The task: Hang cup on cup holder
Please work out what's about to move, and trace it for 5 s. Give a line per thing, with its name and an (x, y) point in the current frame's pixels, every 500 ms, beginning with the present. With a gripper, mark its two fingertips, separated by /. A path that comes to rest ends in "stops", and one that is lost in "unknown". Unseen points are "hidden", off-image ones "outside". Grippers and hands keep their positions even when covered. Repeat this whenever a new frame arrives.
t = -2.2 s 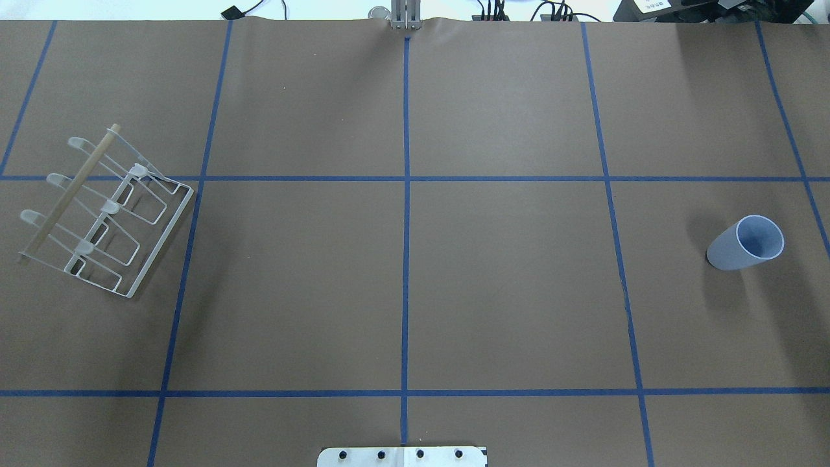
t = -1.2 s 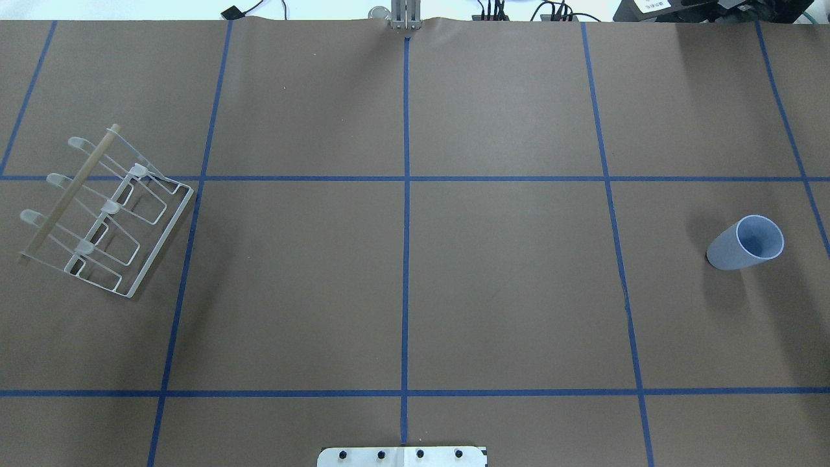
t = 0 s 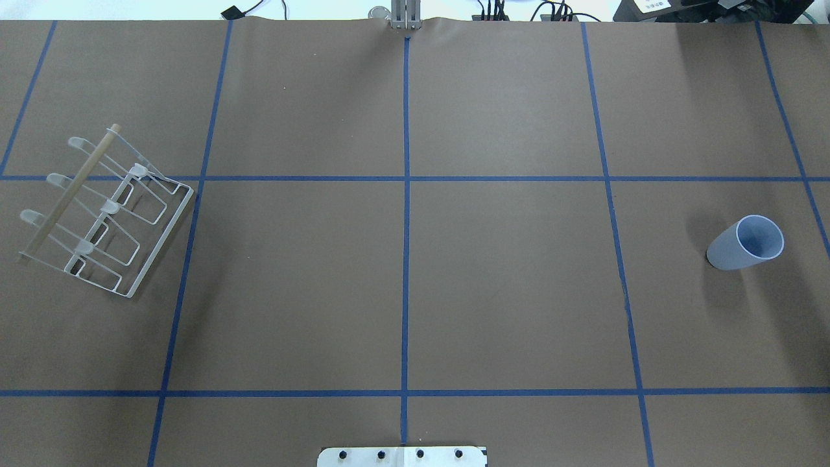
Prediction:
light blue cup: (744, 243) (744, 243) (744, 243) (744, 243) (744, 243) (744, 243) (744, 243) (744, 243) (743, 230) (737, 202) (714, 169)
robot's right gripper: outside outside outside (796, 222)/outside (771, 219)/(809, 210) (763, 231)/(799, 222) (753, 240)/(789, 231) (752, 242)/(777, 235) (759, 231)/(761, 230) (762, 199)/(764, 198) (738, 160)/(739, 160)

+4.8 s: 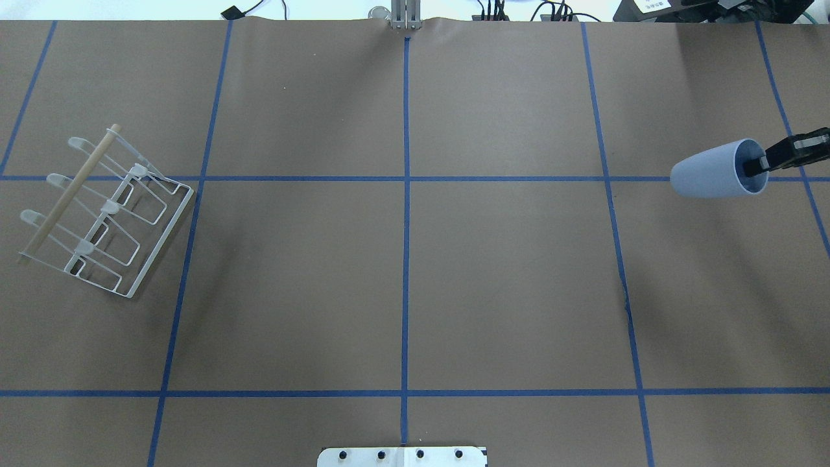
light blue cup: (720, 170) (705, 166) (689, 163) (672, 182) (643, 193) (600, 185) (552, 184) (518, 197) (513, 201) stops
robot's left gripper: outside outside/(41, 69) (166, 103)/(199, 76) (278, 148)/(302, 112) (364, 203)/(387, 164) (421, 238)/(444, 196) (435, 250)/(460, 209) (446, 233)/(466, 187) (445, 231)/(463, 185) (450, 230)/(466, 182) (453, 230)/(466, 181)
robot's right gripper: (746, 172)/(748, 172) (725, 154)/(726, 155) (713, 168)/(714, 169) (703, 189)/(703, 189) (664, 207)/(663, 208) (615, 196)/(614, 197) (565, 196)/(564, 197) (531, 209)/(531, 210) stops

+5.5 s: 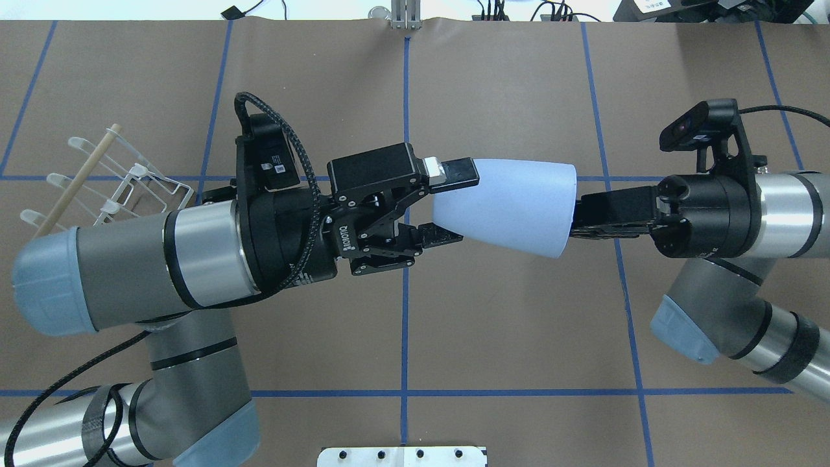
light blue cup: (506, 206) (508, 208) (511, 211) (498, 193) (469, 154) (410, 118) (328, 84) (247, 50) (159, 55) (100, 91) (102, 115)
robot's left gripper: (461, 226)/(474, 175) (462, 223)/(475, 171) (465, 221)/(477, 172) (469, 220)/(479, 177) (443, 174)/(450, 126) (378, 123)/(382, 75) (306, 78)/(322, 41) (223, 36)/(254, 14) (109, 23)/(152, 15) (57, 69)/(102, 70) (62, 89)/(107, 89)
robot's right gripper: (523, 217)/(522, 217) (525, 219)/(524, 220) (523, 222)/(522, 223) (533, 225)/(518, 238) (568, 167)/(552, 193) (630, 94)/(627, 121) (691, 56)/(720, 63) (767, 80)/(808, 78) outside outside outside

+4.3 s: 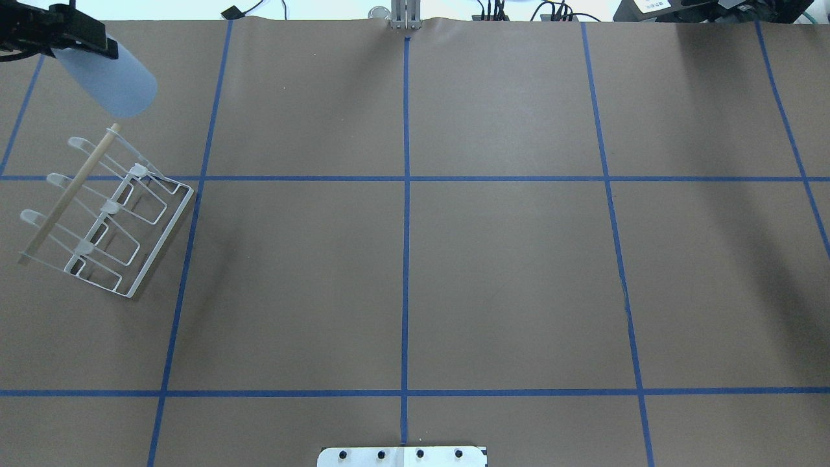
light blue cup: (108, 75) (96, 108) (110, 123) (118, 139) (126, 155) (128, 171) (143, 183) (156, 189) stops
robot's left gripper: (69, 48)/(115, 47) (55, 83)/(101, 83) (74, 99)/(118, 100) (87, 117)/(131, 118) (97, 134)/(139, 135) (99, 150)/(140, 152) (95, 154)/(145, 156) (76, 145)/(133, 149) outside/(5, 144) outside outside

